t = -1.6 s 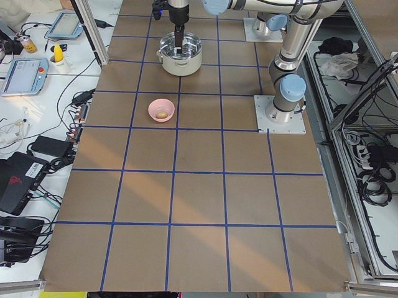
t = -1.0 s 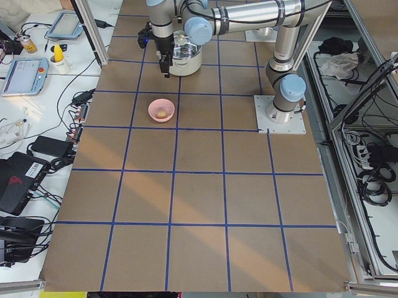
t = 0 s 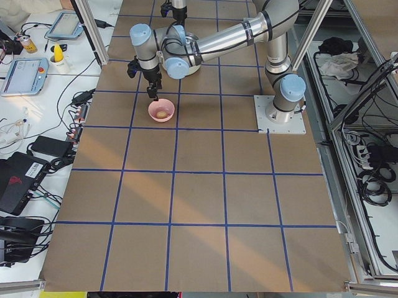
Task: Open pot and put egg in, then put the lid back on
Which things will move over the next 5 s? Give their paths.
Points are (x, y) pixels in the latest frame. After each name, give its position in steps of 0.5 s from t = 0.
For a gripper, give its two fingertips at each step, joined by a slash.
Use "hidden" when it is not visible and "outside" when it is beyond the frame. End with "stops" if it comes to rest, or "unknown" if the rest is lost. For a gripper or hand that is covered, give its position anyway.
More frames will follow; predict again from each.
glass pot lid: (180, 45) (178, 39) (176, 32) (174, 23) (175, 6) (175, 3) stops
brown egg: (162, 115) (162, 115) (162, 115) (162, 115) (162, 115) (162, 115) (162, 114) (163, 110) (165, 99) (167, 89) (169, 77)
robot's left gripper: (156, 104)/(160, 93) (157, 111)/(160, 101) (159, 114)/(162, 104) (161, 115)/(164, 105) (162, 116)/(165, 106) (162, 118)/(165, 108) (163, 117)/(165, 110) (163, 116)/(165, 110) (168, 112)/(169, 105) (170, 98)/(171, 91) (169, 70)/(170, 65)
robot's right gripper: (180, 44)/(182, 35) (181, 43)/(182, 38) (178, 39)/(179, 34) (174, 22)/(175, 18) (175, 1)/outside outside stops

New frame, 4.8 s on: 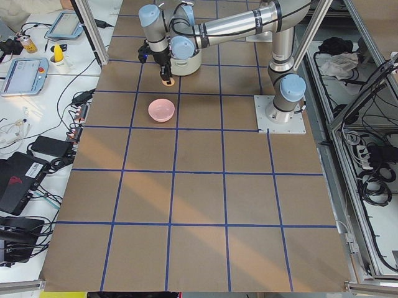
glass pot lid: (175, 3) (175, 3) (175, 3) (175, 3) (175, 3) (175, 3) (175, 3) (175, 11) (176, 20) (176, 29) (176, 36)
brown egg: (169, 82) (170, 69) (171, 55) (173, 43) (176, 48) hidden hidden hidden hidden hidden hidden
robot's left gripper: (170, 83)/(170, 77) (170, 55)/(171, 50) (174, 46)/(176, 40) (173, 46)/(175, 40) (175, 52)/(177, 46) (176, 52)/(177, 44) (171, 53)/(173, 43) (161, 62)/(162, 51) (163, 65)/(163, 54) (167, 59)/(166, 47) (168, 57)/(166, 44)
robot's right gripper: outside outside outside outside outside outside outside outside (179, 9)/(179, 4) (176, 26)/(177, 22) (177, 34)/(178, 30)

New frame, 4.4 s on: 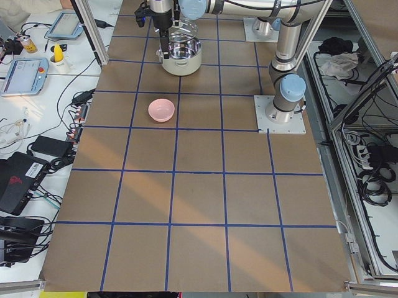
glass pot lid: (176, 29) (176, 35) (177, 39) (178, 40) (179, 41) (180, 43) stops
robot's right gripper: (176, 25)/(177, 20) (177, 34)/(178, 29) (177, 36)/(178, 32) (178, 38)/(179, 33) (179, 39)/(180, 34) (181, 40)/(181, 36) (181, 42)/(182, 37) (181, 42)/(182, 38) (181, 42)/(182, 37) (180, 41)/(181, 34) (177, 37)/(177, 31)

